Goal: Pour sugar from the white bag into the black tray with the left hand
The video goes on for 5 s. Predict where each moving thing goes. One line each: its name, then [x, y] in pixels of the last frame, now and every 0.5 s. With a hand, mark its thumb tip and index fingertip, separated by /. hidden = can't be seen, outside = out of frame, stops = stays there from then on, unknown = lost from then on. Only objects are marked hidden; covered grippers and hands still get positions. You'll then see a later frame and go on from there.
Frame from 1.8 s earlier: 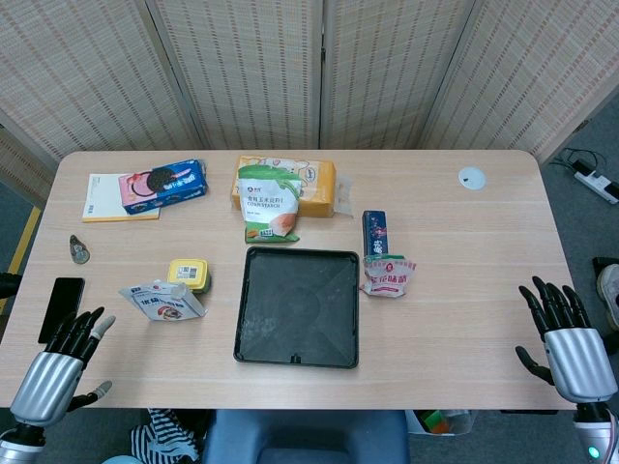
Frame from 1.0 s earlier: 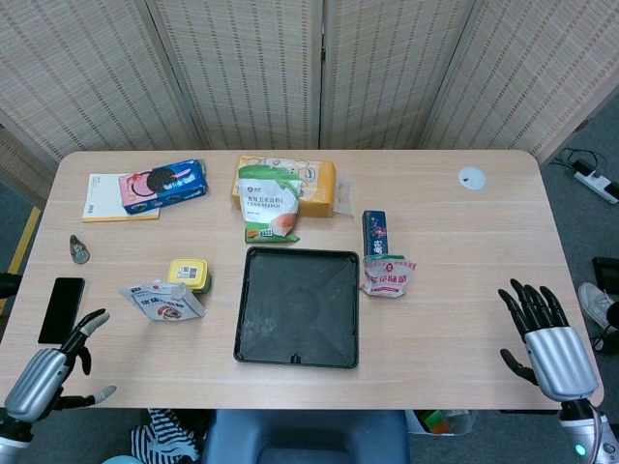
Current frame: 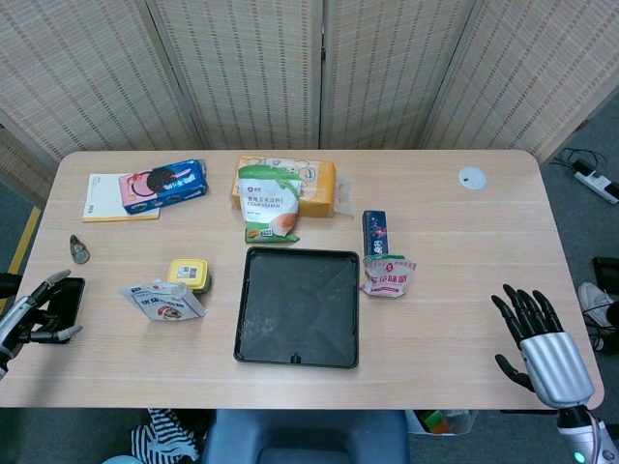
white sugar bag: [165, 302] [165, 302] [165, 302] [165, 302] [172, 311] [177, 323] [176, 325] [164, 324] [149, 330] [151, 325] [164, 321]
left hand: [81, 328]/[70, 272] [100, 342]/[96, 293] [118, 337]/[115, 292] [144, 333]/[137, 292] [167, 329]/[165, 291] [176, 323]/[182, 297] [173, 318]/[178, 302] [160, 317]/[163, 305] [140, 322]/[144, 311] [138, 313]/[143, 301] [146, 310]/[151, 299]
right hand: [497, 356]/[492, 297] [498, 358]/[495, 300] [493, 358]/[488, 301] [491, 359]/[486, 301] [492, 359]/[488, 301] [493, 358]/[489, 300] [493, 358]/[489, 300] [492, 359]/[487, 300] [487, 361]/[479, 303] stops

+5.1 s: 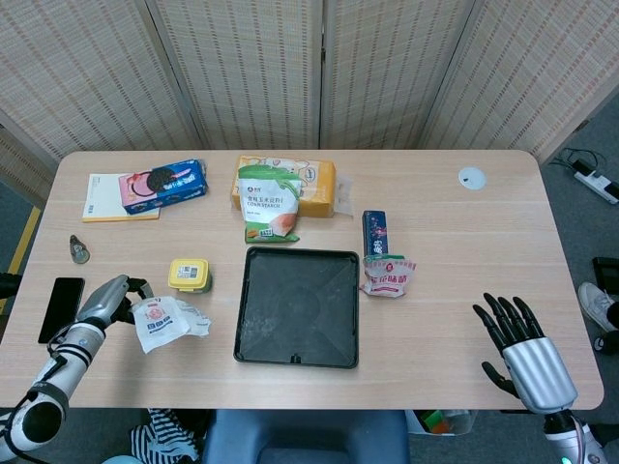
white sugar bag: [167, 321] [181, 321] [194, 317] [212, 315] [224, 309] [228, 308] [230, 307] stops
left hand: [148, 309]/[153, 299] [157, 307]/[161, 297] [167, 302]/[170, 291] [184, 298]/[186, 287] [199, 290]/[197, 278] [202, 287]/[200, 276] [204, 283]/[203, 272] [206, 279]/[207, 267] [211, 275]/[213, 263] stops

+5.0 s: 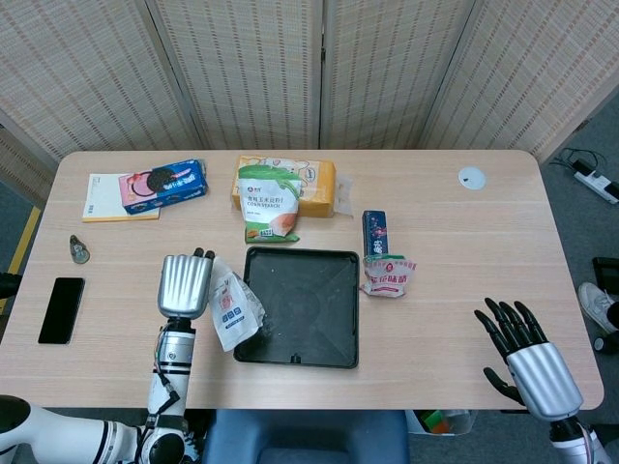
white sugar bag: [234, 305] [234, 308] [229, 316] [223, 323] [219, 318] [214, 312] [217, 320] stops
left hand: [213, 274]/[217, 260] [215, 276]/[220, 263] [202, 295]/[203, 283] [198, 319]/[200, 302] [194, 316]/[198, 298] [190, 311]/[195, 293] [194, 313]/[200, 294] [197, 314]/[203, 283] [173, 288]/[171, 239] [146, 290]/[137, 228] [95, 305]/[75, 239]
right hand: [486, 368]/[475, 311] [486, 369]/[476, 311] [487, 367]/[479, 309] [485, 367]/[475, 310] [485, 368]/[476, 310] [486, 364]/[477, 306] [485, 363]/[476, 306] [485, 364]/[476, 307] [484, 365]/[474, 307] [482, 365]/[472, 307] [494, 356]/[489, 298]

